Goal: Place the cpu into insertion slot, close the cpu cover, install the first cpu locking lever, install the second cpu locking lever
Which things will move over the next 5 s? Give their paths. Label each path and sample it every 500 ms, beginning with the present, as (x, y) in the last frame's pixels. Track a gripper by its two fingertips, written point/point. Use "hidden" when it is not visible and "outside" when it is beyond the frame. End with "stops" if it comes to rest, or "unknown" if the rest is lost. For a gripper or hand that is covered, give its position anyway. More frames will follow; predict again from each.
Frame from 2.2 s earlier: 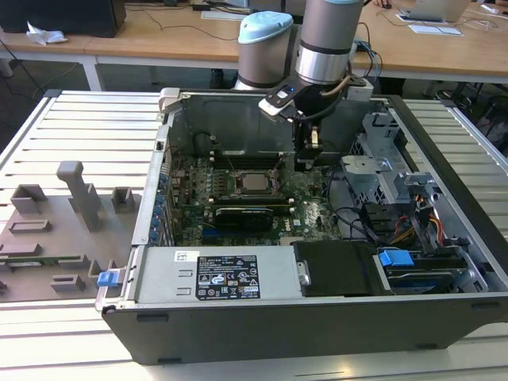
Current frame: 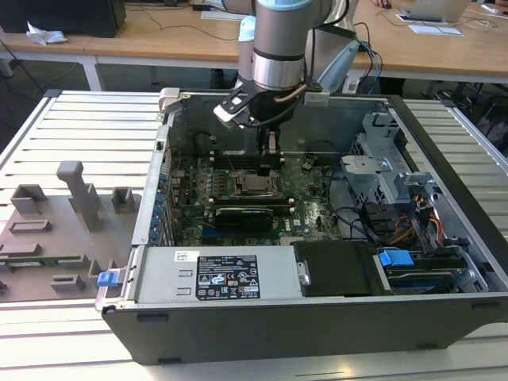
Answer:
gripper: (266, 174)/(266, 174) (249, 179)/(249, 179) (242, 181)/(242, 181) (238, 183)/(238, 183) (239, 184)/(239, 184) (245, 184)/(245, 184) (255, 184)/(255, 184) (258, 180)/(258, 180) (259, 172)/(259, 172) (260, 166)/(260, 166) (261, 159)/(261, 158)

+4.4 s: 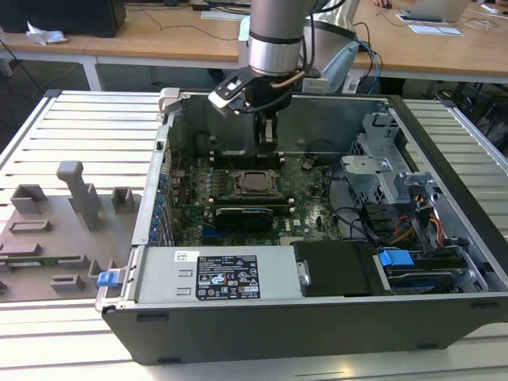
gripper: (260, 167)/(260, 167) (260, 160)/(260, 160) (261, 155)/(261, 154) (261, 154)/(261, 154) (261, 154)/(261, 154) (261, 154)/(261, 154) (263, 154)/(263, 154) (265, 154)/(265, 154) stops

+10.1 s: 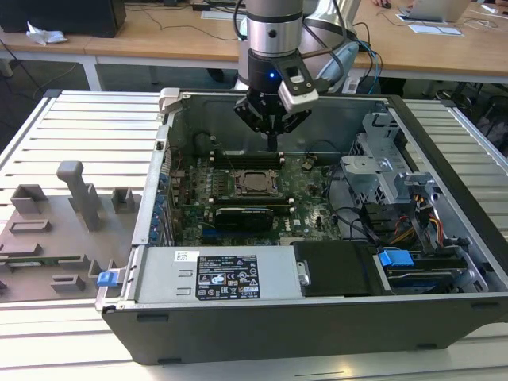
gripper: (272, 150)/(272, 150) (272, 150)/(272, 150) (272, 150)/(272, 150) (272, 149)/(272, 149) (272, 149)/(272, 149) (272, 149)/(272, 149) (272, 149)/(272, 149) (265, 149)/(264, 149) (261, 150)/(260, 150) stops

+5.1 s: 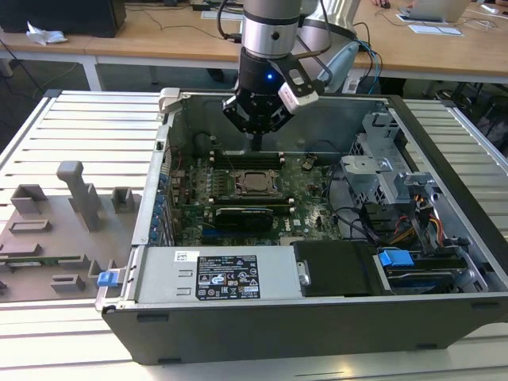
gripper: (257, 150)/(256, 150) (251, 150)/(251, 150) (246, 150)/(246, 150) (242, 150)/(242, 150) (238, 150)/(238, 150) (234, 150)/(234, 150) (232, 151)/(232, 151) (225, 151)/(225, 151) (220, 151)/(220, 151) (216, 152)/(216, 152) (213, 153)/(213, 153)

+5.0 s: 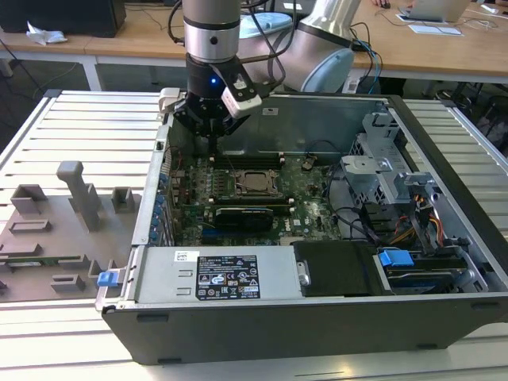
thin metal CPU locking lever: (229, 160) (229, 160) (229, 160) (231, 160) (233, 159) (235, 159) (242, 161) (252, 164) stops
gripper: (213, 153)/(213, 153) (213, 151)/(213, 151) (214, 149)/(214, 149) (220, 150)/(220, 150) (225, 150)/(225, 150) (230, 150)/(229, 150) (238, 150)/(238, 150) (240, 151)/(240, 151) stops

